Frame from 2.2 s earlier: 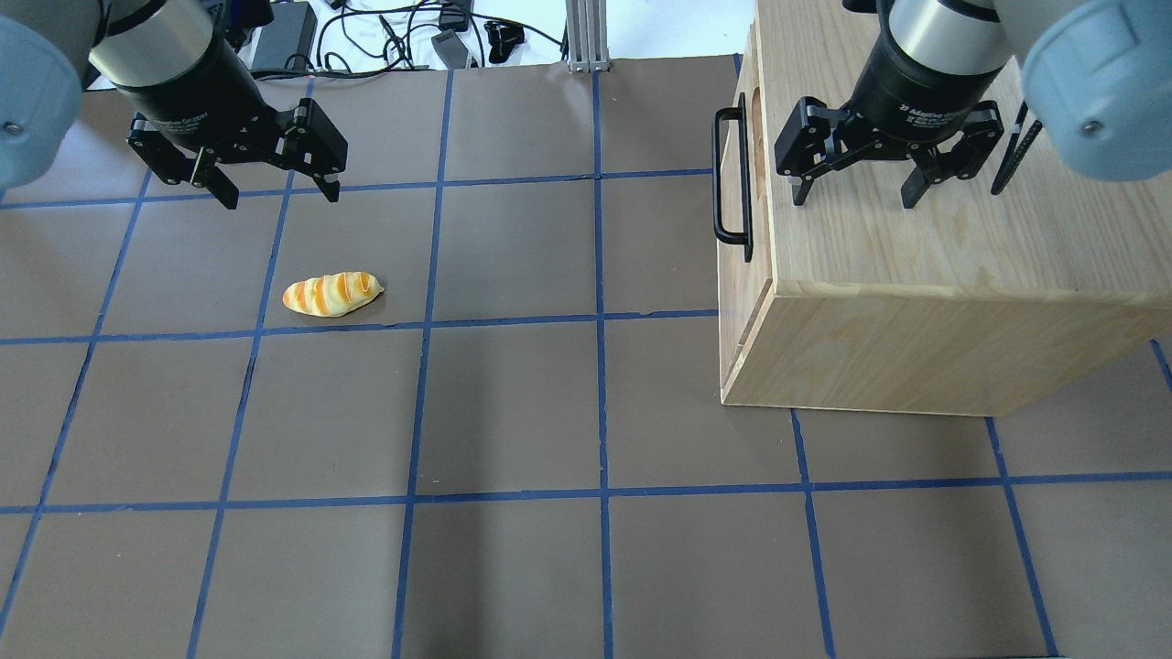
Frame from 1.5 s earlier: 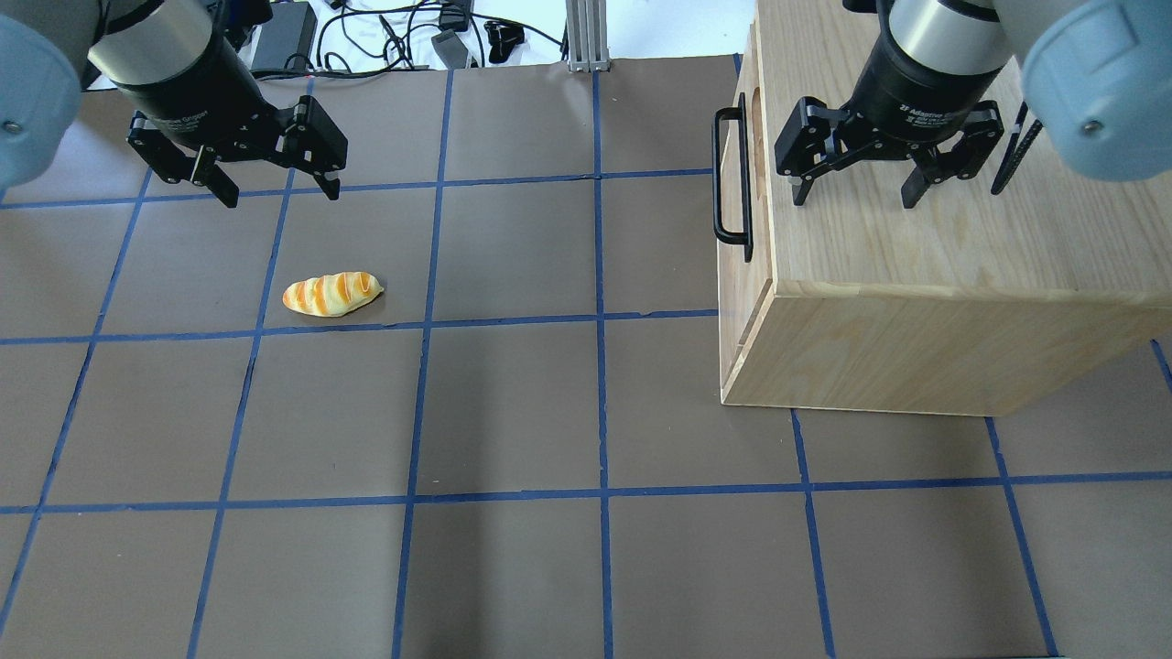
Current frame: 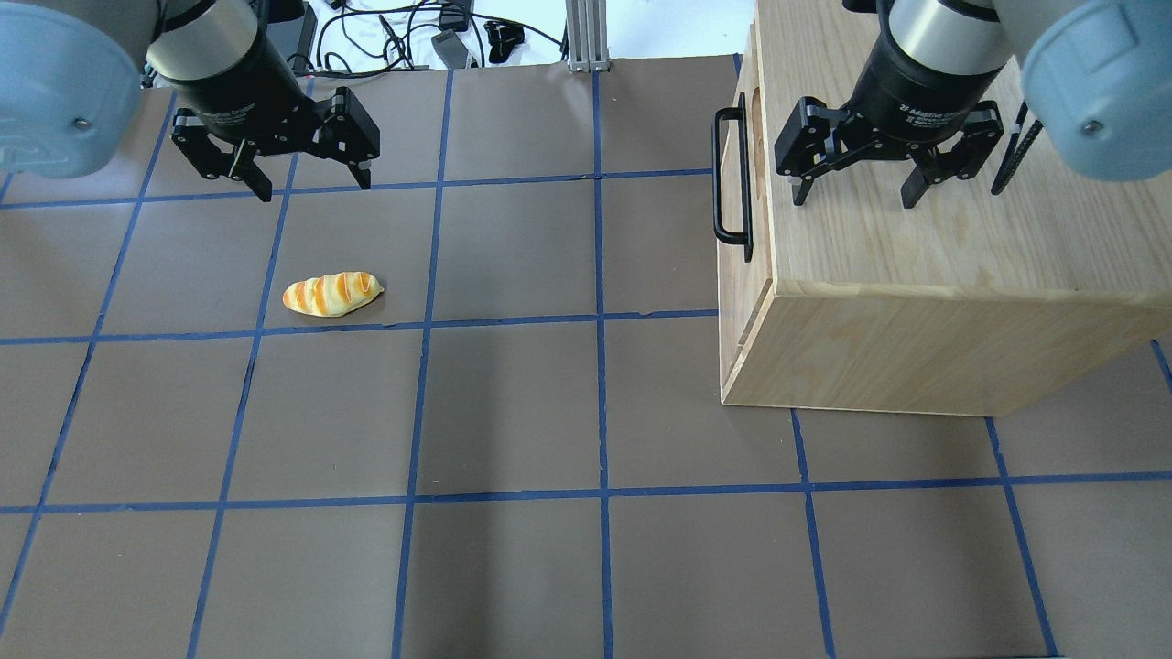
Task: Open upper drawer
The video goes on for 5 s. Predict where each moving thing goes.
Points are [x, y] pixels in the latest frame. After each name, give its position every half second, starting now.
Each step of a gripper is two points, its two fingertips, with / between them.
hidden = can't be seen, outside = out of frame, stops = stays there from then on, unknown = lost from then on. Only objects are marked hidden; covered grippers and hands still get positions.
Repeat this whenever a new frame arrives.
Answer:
robot's left gripper: [273, 195]/[364, 183] [373, 186]/[459, 166] [481, 176]/[563, 148] [558, 173]/[638, 146] [612, 185]/[692, 162] [639, 194]/[720, 173] [650, 200]/[730, 180] [650, 204]/[730, 185] [649, 206]/[728, 188] [645, 209]/[723, 191] [636, 210]/[714, 195]

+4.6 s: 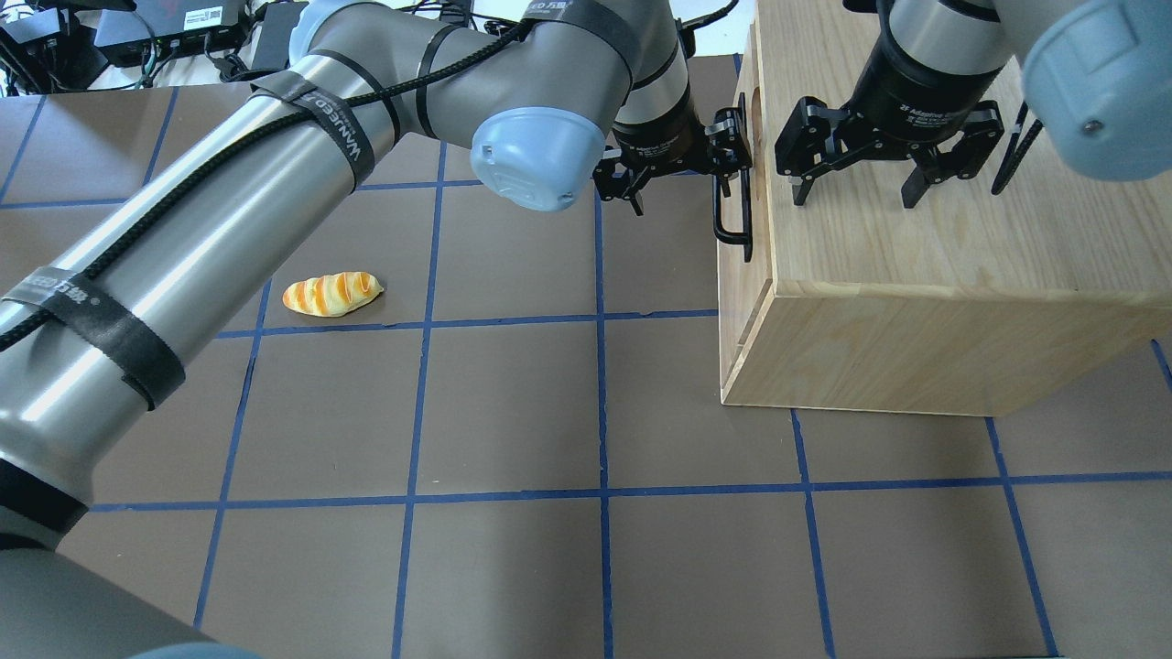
wooden upper drawer with black handle: [835, 179] [826, 179] [816, 179] [806, 179] [805, 179] [804, 179] [802, 179] [801, 179] [793, 179] [773, 179] [747, 179]
robot's left gripper: [643, 209]/[722, 192] [634, 210]/[711, 196] [620, 206]/[698, 194] [608, 204]/[687, 193] [604, 209]/[682, 198] [611, 207]/[690, 194] [615, 207]/[695, 192] [609, 207]/[688, 194] [596, 206]/[675, 195] [576, 201]/[654, 188] [553, 195]/[630, 183]

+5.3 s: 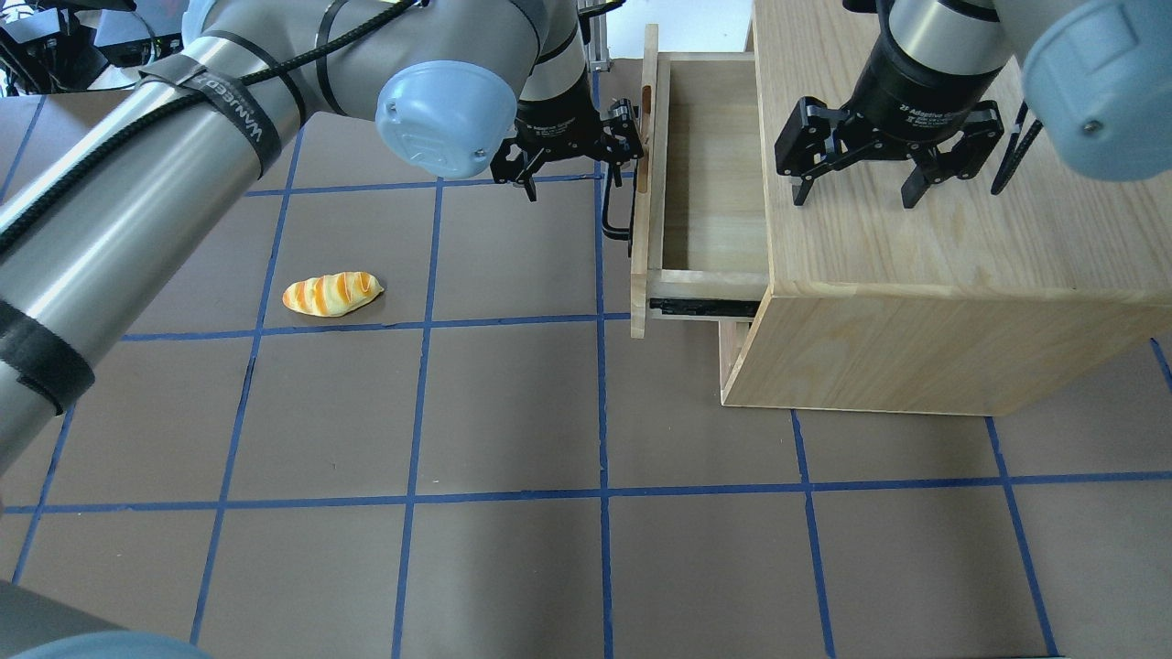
wooden upper drawer with black handle: [731, 179] [720, 179] [712, 179] [698, 179] [686, 179] stops
robot's left gripper: [536, 196]/[612, 182] [523, 200]/[599, 185] [516, 194]/[593, 177] [501, 194]/[579, 177] [487, 192]/[566, 177] [478, 191]/[557, 175] [446, 165]/[532, 148] [315, 121]/[405, 114] [239, 141]/[327, 138] [219, 150]/[310, 147] [222, 169]/[314, 166]

